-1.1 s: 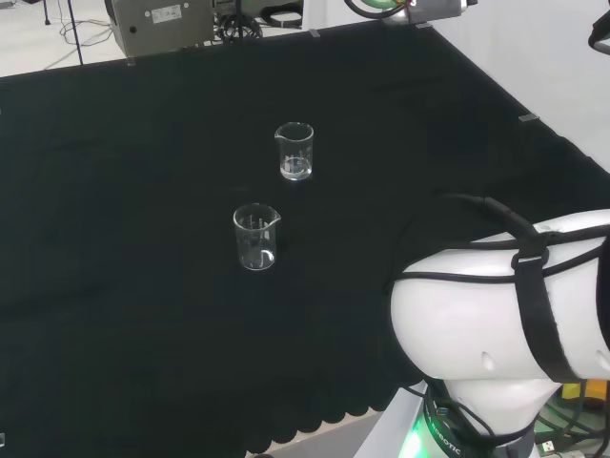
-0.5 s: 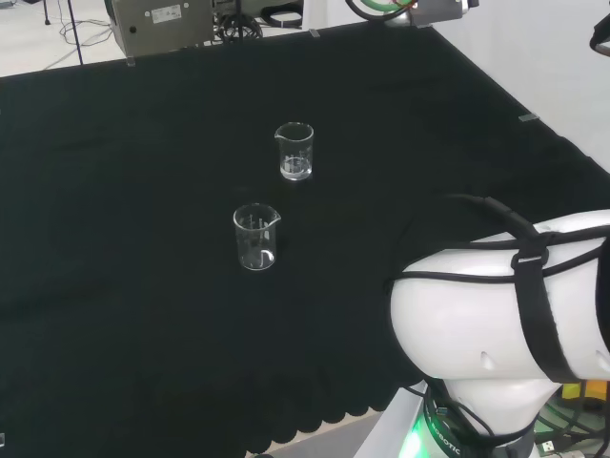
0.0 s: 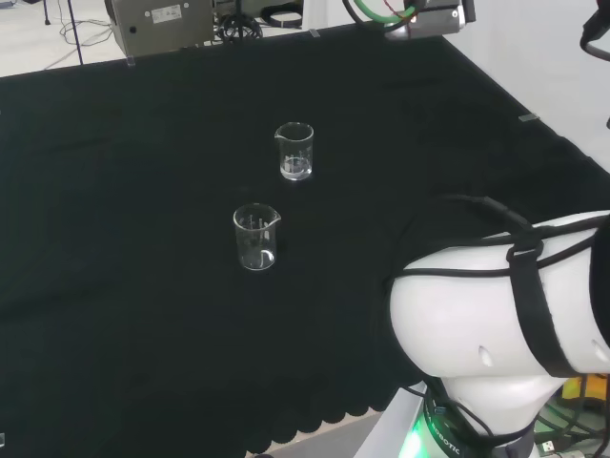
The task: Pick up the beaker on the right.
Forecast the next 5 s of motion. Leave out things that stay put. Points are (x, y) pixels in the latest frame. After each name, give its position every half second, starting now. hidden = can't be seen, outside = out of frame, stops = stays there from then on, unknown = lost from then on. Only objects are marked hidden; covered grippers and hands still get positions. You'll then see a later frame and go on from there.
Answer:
robot's hand: outside outside (315, 24) (326, 63) (314, 82) (303, 96) (296, 108) (301, 125) (291, 136) stops

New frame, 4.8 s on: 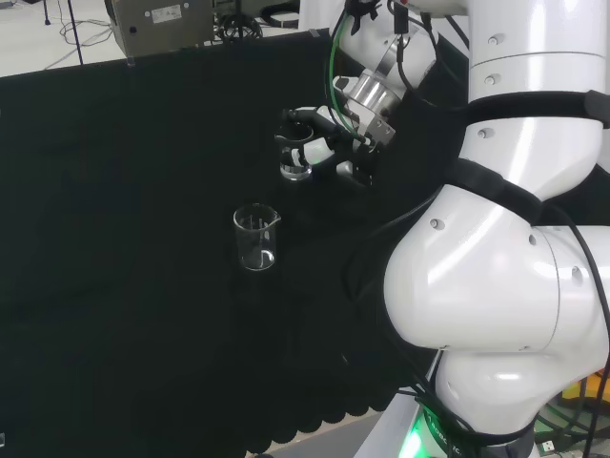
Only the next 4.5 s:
glass beaker with clear liquid: (295, 152) (295, 152) (294, 152) (292, 154) (292, 153) (293, 151) (302, 138) (316, 118) (327, 127) (332, 141)
robot's hand: (288, 137) (297, 140) (291, 140) (289, 144) (283, 142) (285, 145) (290, 122) (304, 105) (315, 119) (316, 138)

